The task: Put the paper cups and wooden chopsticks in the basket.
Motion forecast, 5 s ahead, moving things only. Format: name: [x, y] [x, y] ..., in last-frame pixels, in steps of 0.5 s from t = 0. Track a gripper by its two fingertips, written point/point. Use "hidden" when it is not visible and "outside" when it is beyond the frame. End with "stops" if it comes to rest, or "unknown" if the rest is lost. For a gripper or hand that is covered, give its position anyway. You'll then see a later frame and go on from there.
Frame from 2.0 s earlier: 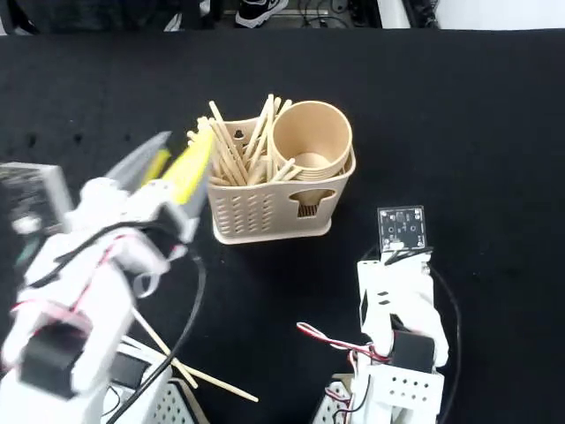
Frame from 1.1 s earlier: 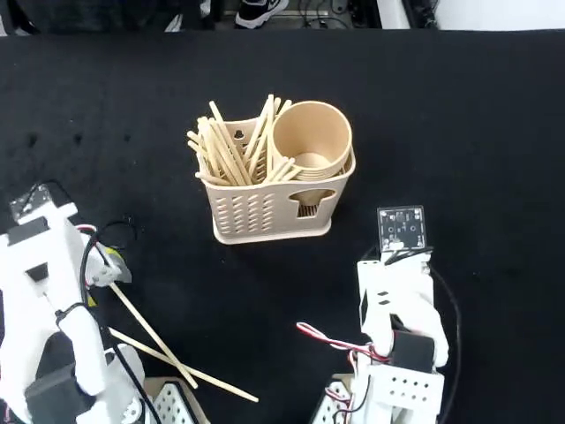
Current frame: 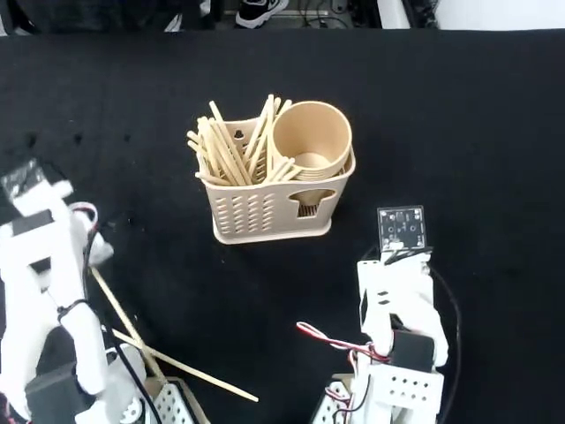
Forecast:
wooden chopstick: [121, 313] [113, 190] [162, 79] [197, 124] [186, 96] [198, 110] [217, 139] [225, 156] [226, 164] [226, 171] [226, 171]
left gripper: [85, 264]/[92, 260] [69, 139]/[76, 133] [104, 7]/[116, 2] [167, 55]/[178, 52] [159, 24]/[170, 23] [176, 48]/[187, 48] [203, 89]/[214, 91] [182, 148]/[202, 146] [129, 217]/[163, 208] [75, 287]/[124, 270] [92, 323]/[129, 306]

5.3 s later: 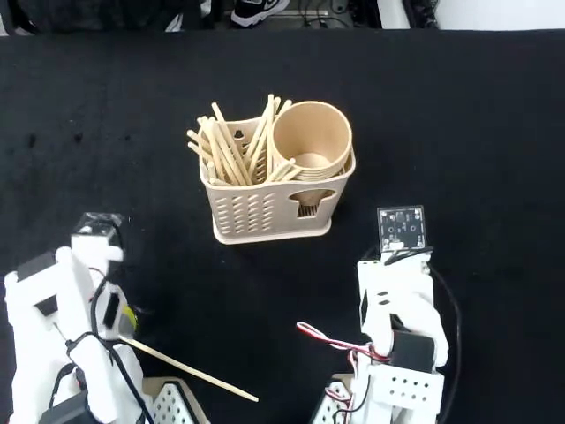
wooden chopstick: [180, 363] [182, 361] [181, 362] [180, 362] [180, 362] [181, 359] [182, 357] [185, 354] [188, 347] [184, 349] [174, 357]
left gripper: [102, 344]/[132, 327] [122, 341]/[135, 335] [117, 343]/[130, 337] [113, 345]/[125, 340] [110, 342]/[124, 336] [112, 315]/[137, 304] [102, 318]/[124, 309] [115, 336]/[126, 331] [132, 313]/[158, 302] [134, 302]/[161, 290] [137, 306]/[149, 302]

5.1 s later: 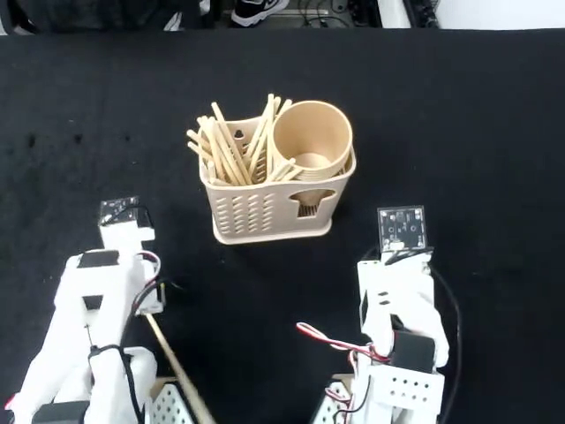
wooden chopstick: [172, 359] [156, 325] [127, 191] [84, 48] [166, 97] [216, 134] [219, 153] [222, 172] stops
left gripper: [138, 307]/[147, 305] [128, 268]/[137, 265] [90, 148]/[98, 145] [28, 6]/[39, 6] [132, 37]/[144, 38] [164, 80]/[186, 75] [88, 141]/[133, 120] [11, 202]/[81, 165] [52, 247]/[96, 218] [106, 271]/[131, 264] [122, 277]/[136, 274]
right gripper: [388, 268]/[399, 268] [388, 268]/[399, 268] [388, 268]/[399, 268] [388, 268]/[399, 268] [388, 268]/[399, 268] [388, 268]/[399, 268] [388, 268]/[399, 268] [388, 268]/[399, 268] [386, 268]/[396, 267] [370, 269]/[380, 268] [347, 276]/[356, 273]

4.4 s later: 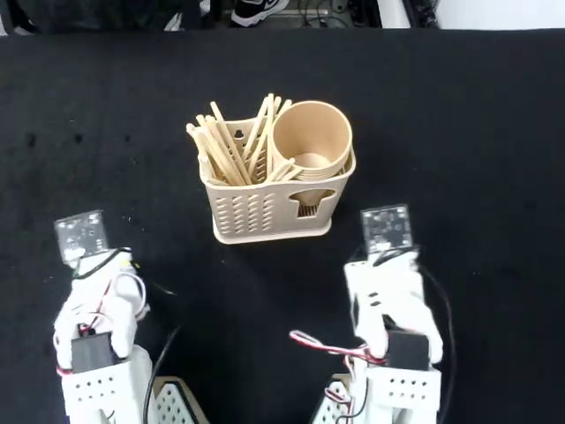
left gripper: [102, 269]/[130, 261] [122, 277]/[136, 274] stops
right gripper: [375, 268]/[386, 267] [347, 276]/[357, 272] [346, 278]/[356, 275] [345, 283]/[355, 279] stops

